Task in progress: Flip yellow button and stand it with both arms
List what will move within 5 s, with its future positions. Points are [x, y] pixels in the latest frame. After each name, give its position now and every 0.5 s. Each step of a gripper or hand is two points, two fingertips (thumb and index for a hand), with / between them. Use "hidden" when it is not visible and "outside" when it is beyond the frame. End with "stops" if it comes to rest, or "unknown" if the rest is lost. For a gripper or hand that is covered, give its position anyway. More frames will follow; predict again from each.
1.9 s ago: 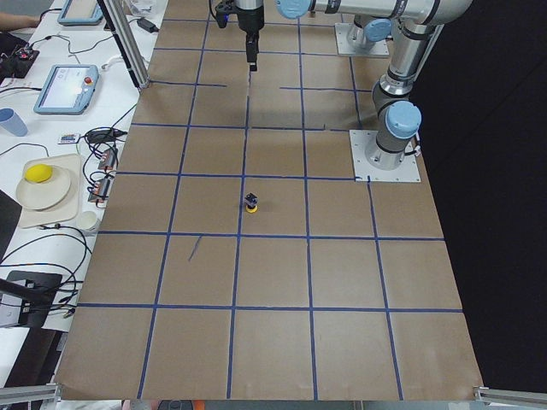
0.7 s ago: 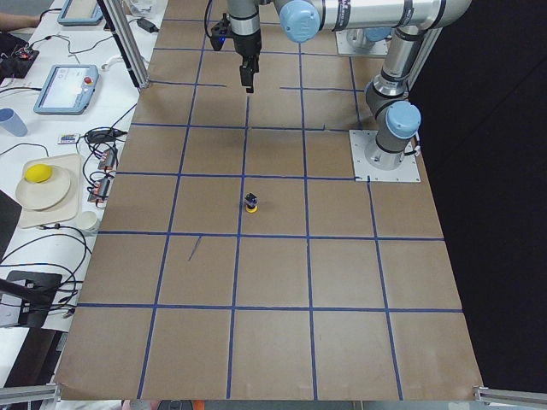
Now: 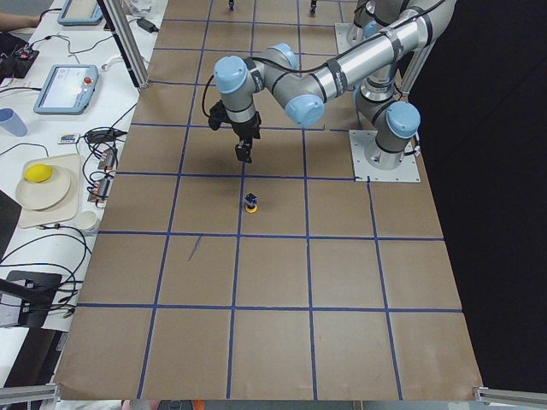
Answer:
yellow and black push button: [250, 202] [250, 202] [250, 202] [250, 202] [250, 202] [250, 202] [249, 178] [246, 131] [244, 85] hidden hidden
human hand: [37, 25]/[40, 20] [37, 24]/[40, 19] [40, 19]/[43, 13] [42, 14]/[45, 6] [45, 10]/[48, 2] [46, 8]/[51, 1] [45, 11]/[51, 4] [42, 16]/[47, 10] [38, 22]/[42, 16] stops
robot's left gripper: [250, 160]/[258, 138] [243, 196]/[256, 176] [245, 204]/[261, 186] [246, 207]/[260, 190] [246, 208]/[260, 192] [247, 204]/[256, 195] [246, 196]/[252, 190] [239, 145]/[245, 139] [239, 85]/[243, 78] [247, 36]/[249, 27] [256, 5]/outside

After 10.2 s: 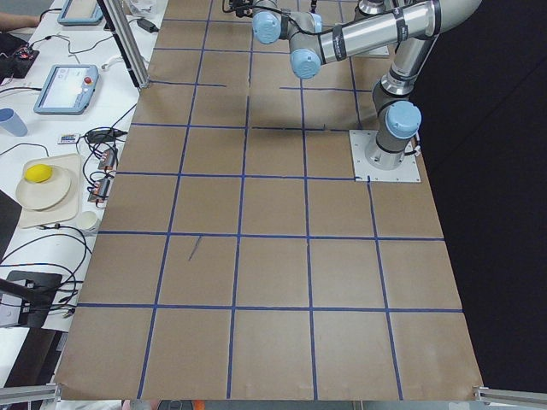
robot's left gripper: outside outside outside outside [242, 20]/outside [244, 49]/[236, 23] [250, 61]/[243, 36] [258, 69]/[255, 49] [258, 69]/[260, 50] stops
robot's right gripper: outside outside outside outside outside/[279, 1] outside outside outside outside [275, 0]/outside [277, 4]/[271, 1]

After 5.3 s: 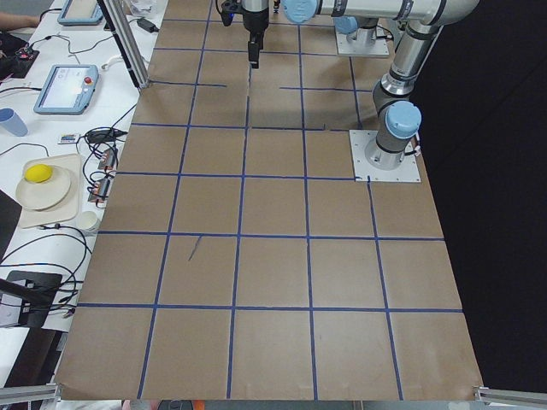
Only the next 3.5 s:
robot's right gripper: [279, 5]/[270, 1] [280, 1]/outside outside outside outside outside outside outside

